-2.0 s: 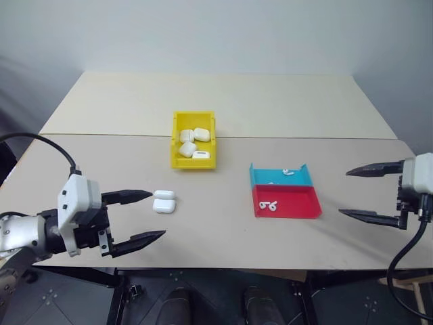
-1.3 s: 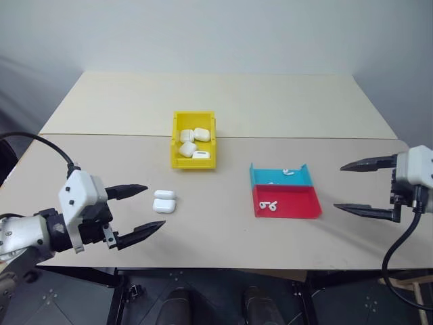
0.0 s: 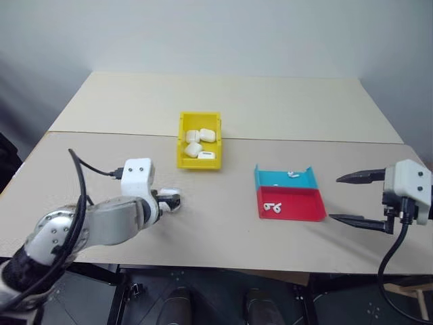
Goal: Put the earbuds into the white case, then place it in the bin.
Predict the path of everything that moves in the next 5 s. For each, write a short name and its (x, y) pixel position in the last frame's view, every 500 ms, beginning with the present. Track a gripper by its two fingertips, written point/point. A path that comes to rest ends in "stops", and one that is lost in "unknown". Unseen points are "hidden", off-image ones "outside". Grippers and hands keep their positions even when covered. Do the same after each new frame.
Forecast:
white earbud charging case: (169, 200) (169, 200) (169, 200) (169, 200) (166, 200) (182, 210) (197, 220) (205, 229) (206, 229) (207, 227) (208, 226)
left gripper: (146, 200)/(179, 200) (149, 199)/(181, 198) (153, 202)/(186, 202) (154, 203)/(185, 204) (156, 204)/(177, 204) (173, 207)/(192, 219) (191, 211)/(206, 234) (201, 215)/(214, 246) (202, 215)/(215, 246) (202, 213)/(215, 243) (203, 212)/(216, 242)
right gripper: (336, 180)/(328, 215) (332, 190)/(324, 223) (330, 192)/(323, 225) (332, 192)/(323, 224) (332, 192)/(323, 224) (314, 192)/(311, 220) (297, 193)/(298, 215) (279, 189)/(287, 209) (272, 192)/(283, 207) (271, 199)/(282, 211) (268, 200)/(278, 211)

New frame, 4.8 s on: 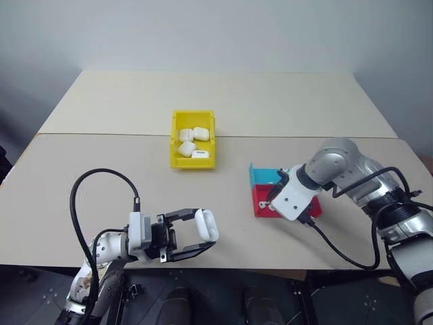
white earbud charging case: (207, 225) (208, 226) (208, 226) (208, 225) (208, 225) (210, 223) (215, 218) (220, 214) (237, 192) (246, 186) (246, 188)
white earbud: (273, 206) (273, 206) hidden hidden hidden hidden hidden (279, 171) (292, 141) (280, 147) (260, 163)
left gripper: (203, 212)/(216, 242) (204, 213)/(217, 242) (204, 213)/(217, 241) (204, 213)/(217, 241) (204, 212)/(218, 240) (206, 210)/(219, 238) (211, 205)/(224, 234) (216, 199)/(229, 230) (231, 180)/(247, 212) (240, 175)/(256, 209) (240, 175)/(256, 211)
right gripper: (267, 200)/(278, 211) (268, 201)/(277, 211) (267, 203)/(276, 211) (267, 204)/(275, 210) (269, 203)/(275, 209) (270, 200)/(276, 206) (273, 184)/(277, 192) (277, 168)/(278, 179) (291, 133)/(287, 148) (280, 138)/(275, 155) (260, 155)/(257, 171)

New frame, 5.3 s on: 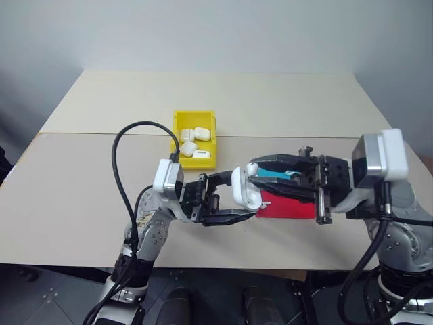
white earbud charging case: (246, 188) (248, 190) (248, 192) (232, 211) (232, 214) (234, 213) (235, 213) (235, 213) (235, 213) (239, 205) (255, 181)
white earbud: (251, 170) (252, 175) (252, 181) (235, 202) (234, 205) (235, 204) (235, 203) (235, 203) (235, 203) (239, 195) (256, 171)
white earbud: (289, 172) hidden hidden (285, 171) hidden hidden hidden hidden hidden hidden (310, 107)
left gripper: (240, 175)/(256, 212) (242, 177)/(257, 213) (242, 178)/(257, 215) (228, 197)/(240, 232) (227, 201)/(241, 233) (229, 201)/(244, 231) (230, 201)/(245, 230) (230, 201)/(245, 230) (230, 201)/(245, 230) (233, 194)/(249, 223) (248, 171)/(268, 203)
right gripper: (250, 162)/(248, 178) (252, 167)/(249, 183) (252, 167)/(248, 189) (292, 132)/(290, 151) (283, 147)/(284, 161) (280, 163)/(283, 173) (280, 169)/(283, 177) (280, 169)/(282, 176) (281, 169)/(282, 175) (286, 151)/(286, 158) (312, 100)/(306, 110)

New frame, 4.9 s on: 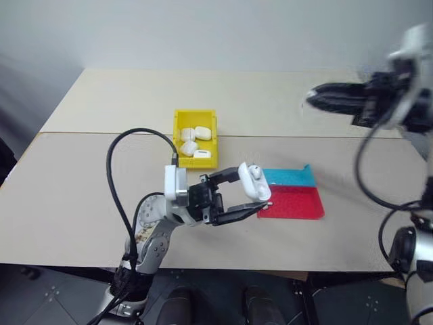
white earbud charging case: (254, 182) (259, 179) (256, 178) (258, 178) (258, 179) (258, 180) (259, 180) (260, 181) (264, 178) (271, 172) (276, 167)
white earbud: (255, 172) (261, 169) (258, 169) (260, 169) (260, 169) (260, 170) (261, 171) (262, 171) (263, 171) hidden (279, 158)
white earbud: (310, 96) (312, 148) (279, 165) (269, 174) (267, 179) (266, 184) (267, 186) (268, 187) (270, 185) (277, 180) hidden
left gripper: (247, 171)/(267, 203) (252, 168)/(270, 201) (249, 168)/(267, 200) (251, 167)/(269, 200) (251, 168)/(269, 201) (252, 169)/(269, 201) (252, 169)/(269, 202) (254, 170)/(271, 202) (258, 167)/(274, 198) (266, 162)/(280, 191) (271, 158)/(283, 187)
right gripper: (312, 89)/(306, 100) (313, 140)/(309, 153) (280, 158)/(276, 169) (271, 168)/(266, 177) (269, 172)/(264, 183) (267, 176)/(261, 189) (267, 179)/(261, 192) (270, 178)/(263, 193) (272, 171)/(266, 185) (267, 162)/(265, 168) (250, 171)/(248, 175)

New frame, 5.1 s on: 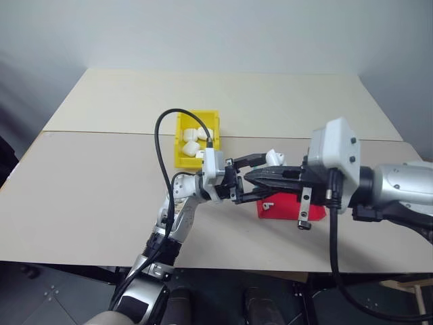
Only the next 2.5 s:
white earbud charging case: (277, 167) (277, 169) (251, 122) (199, 109) (197, 140) (202, 143)
left gripper: (271, 157)/(283, 187) (271, 158)/(283, 188) (241, 115)/(260, 134) (188, 105)/(212, 107) (187, 124)/(213, 128) (194, 121)/(221, 136)
right gripper: (246, 174)/(244, 177) (252, 179)/(250, 183) (298, 135)/(295, 139) (289, 141)/(287, 145) (290, 153)/(288, 156) (297, 171)/(295, 174)

